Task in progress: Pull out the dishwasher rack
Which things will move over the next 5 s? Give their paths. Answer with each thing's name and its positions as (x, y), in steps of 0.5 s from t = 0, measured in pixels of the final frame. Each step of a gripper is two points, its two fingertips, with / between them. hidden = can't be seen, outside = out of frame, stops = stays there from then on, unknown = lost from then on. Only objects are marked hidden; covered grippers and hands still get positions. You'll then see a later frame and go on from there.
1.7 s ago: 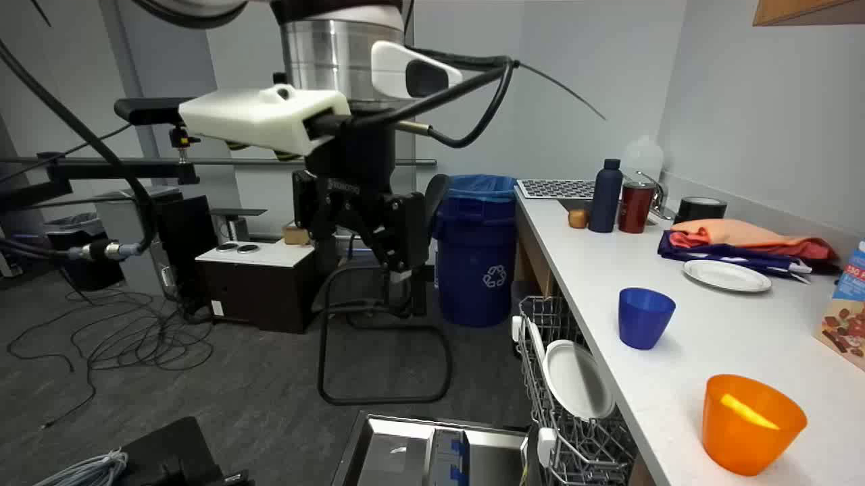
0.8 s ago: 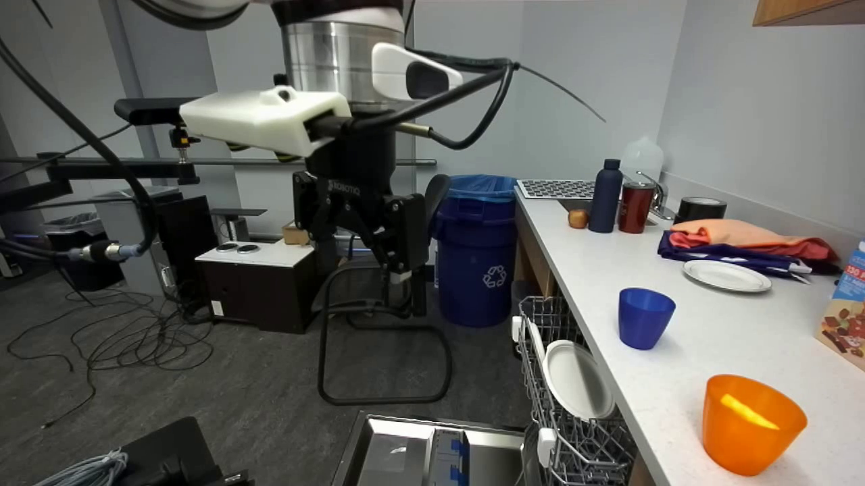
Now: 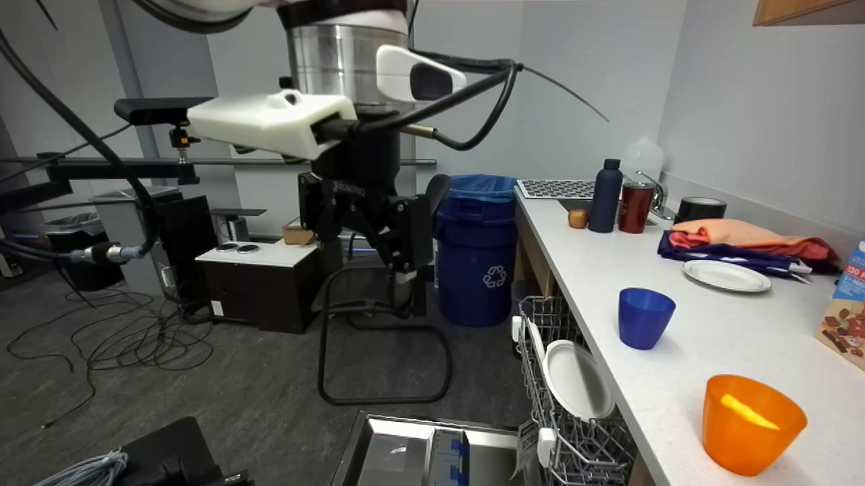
gripper: (397, 300)/(338, 273) (475, 291)/(416, 273) (529, 291)/(475, 278) (541, 290)/(487, 278) (536, 296)/(483, 284) (537, 302)/(485, 292) (543, 302)/(492, 295) (544, 297)/(492, 290) (543, 298)/(492, 291) (544, 303)/(492, 293) (549, 296)/(495, 290)

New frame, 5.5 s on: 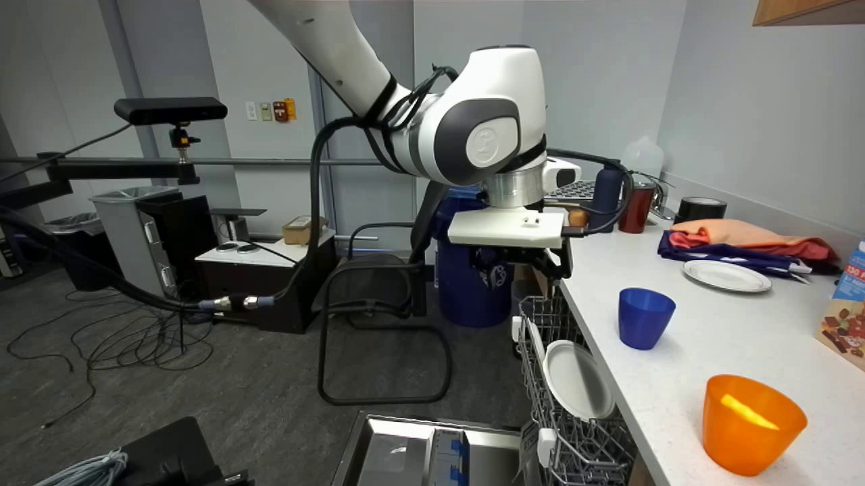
gripper: (549, 295)/(495, 289) (549, 295)/(495, 289) (547, 292)/(494, 287) (536, 284)/(488, 281) (536, 303)/(491, 302) (537, 317)/(495, 317) (539, 330)/(498, 329) (539, 336)/(498, 335) (538, 337)/(497, 336) (533, 344)/(494, 344) (537, 343)/(498, 346)

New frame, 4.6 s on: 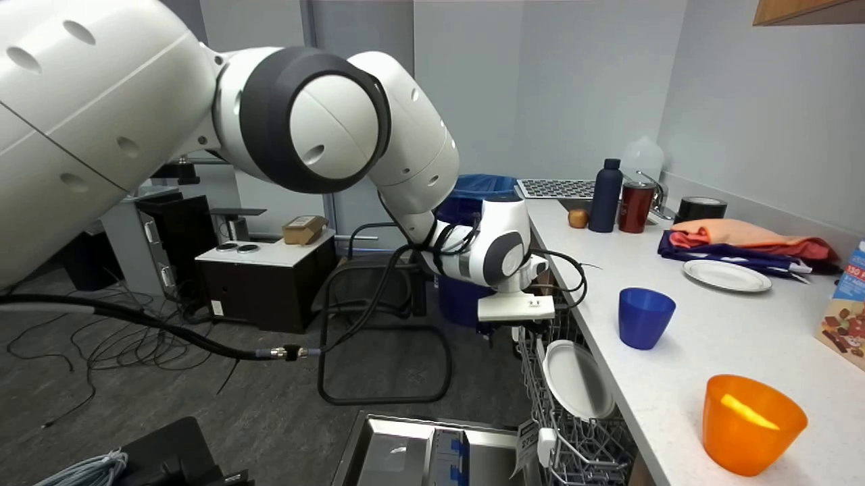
wire dishwasher rack: (616, 390) (616, 390) (616, 390) (608, 390) (592, 389) (578, 389) (564, 389) (561, 387) (561, 387) (557, 387) (553, 387)
white plate: (580, 379) (580, 379) (580, 379) (570, 379) (551, 377) (534, 376) (519, 375) (516, 374) (516, 374) (512, 374) (507, 374)
gripper: (533, 345)/(493, 346) (541, 341)/(502, 346) (547, 351)/(509, 356) (531, 354)/(492, 358) (511, 347)/(475, 349) (496, 340)/(461, 344) (483, 339)/(449, 344) (480, 339)/(446, 344) (481, 338)/(447, 343) (483, 339)/(449, 344) (471, 341)/(438, 346)

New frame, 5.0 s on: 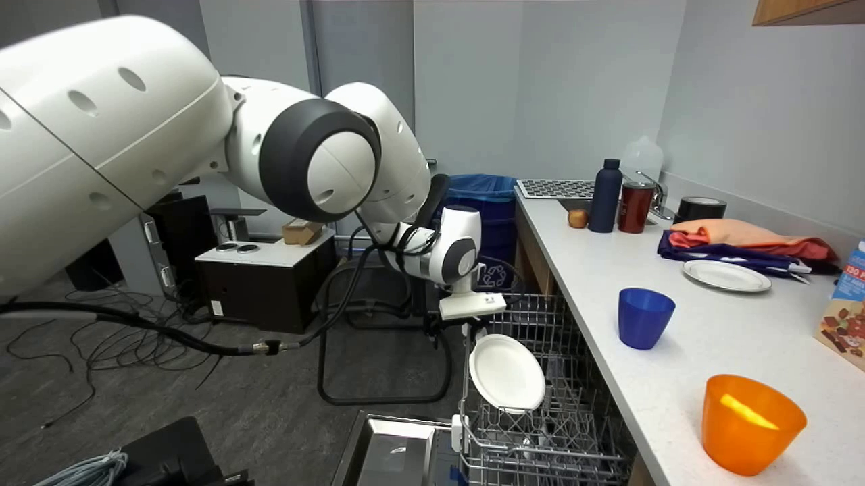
wire dishwasher rack: (553, 387) (542, 387) (531, 387) (520, 386) (520, 386) (520, 386) (520, 386) (520, 386) (507, 386) (502, 386) (500, 386)
white plate: (507, 374) (495, 373) (483, 372) (472, 371) (472, 371) (472, 371) (472, 371) (472, 371) (456, 370) (450, 370) (447, 370)
gripper: (471, 341)/(438, 346) (446, 345)/(413, 351) (438, 344)/(406, 350) (446, 331)/(415, 338) (450, 325)/(418, 330) (449, 324)/(416, 329) (449, 330)/(416, 335) (441, 348)/(407, 352) (424, 344)/(391, 349) stops

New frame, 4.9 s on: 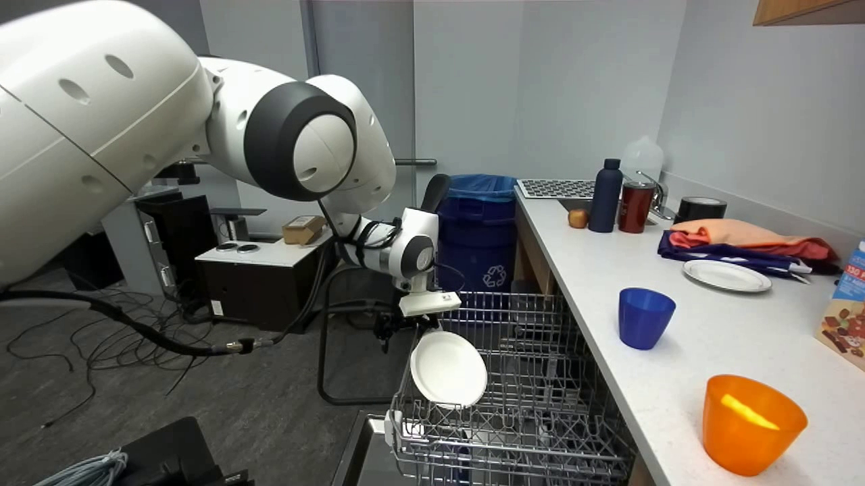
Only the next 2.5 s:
gripper: (418, 344)/(387, 350) (420, 340)/(388, 346) (421, 338)/(389, 344) (425, 335)/(393, 342) (487, 294)/(452, 301) (490, 260)/(454, 266)

